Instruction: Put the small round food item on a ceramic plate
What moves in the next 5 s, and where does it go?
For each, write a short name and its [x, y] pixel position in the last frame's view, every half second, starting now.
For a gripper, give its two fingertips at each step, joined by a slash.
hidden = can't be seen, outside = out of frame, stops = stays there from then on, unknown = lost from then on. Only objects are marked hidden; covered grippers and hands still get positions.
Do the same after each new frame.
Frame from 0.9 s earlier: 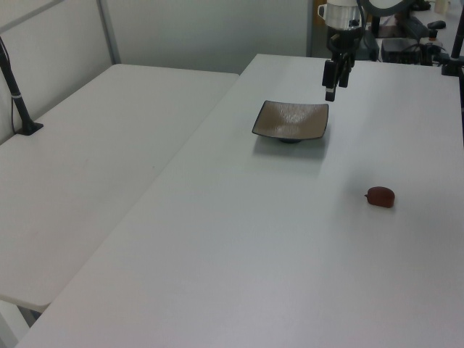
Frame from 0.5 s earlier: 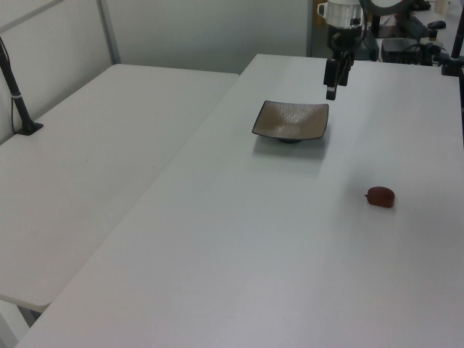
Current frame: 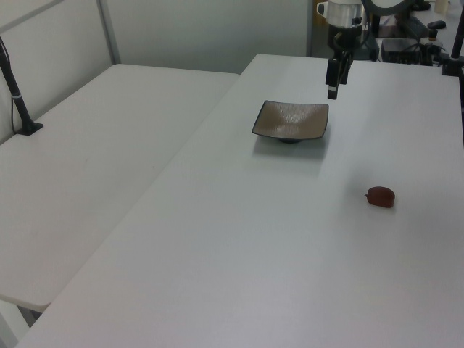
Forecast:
small reddish-brown food item: [381, 197] [381, 197] [381, 197] [381, 197] [381, 197] [381, 197] [373, 189] [352, 163] [306, 123] [288, 114] [287, 122]
gripper: [341, 84]/[331, 98] [345, 91]/[337, 105] [363, 115]/[359, 132] [375, 147]/[375, 166] [380, 165]/[382, 185] [376, 186]/[379, 207] [377, 197]/[378, 205] [349, 163]/[348, 168] [306, 122]/[303, 127] [285, 112]/[282, 117] [286, 102]/[280, 118]

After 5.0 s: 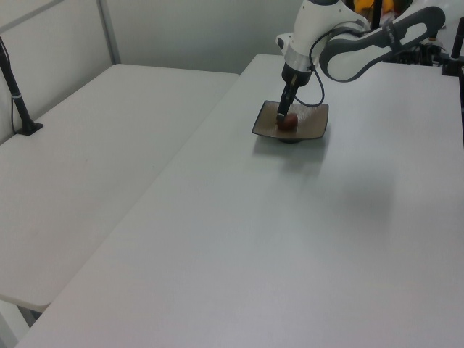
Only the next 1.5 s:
gripper: [286, 102]/[280, 118] [291, 96]/[279, 113] [321, 97]/[309, 114] [350, 90]/[340, 106]

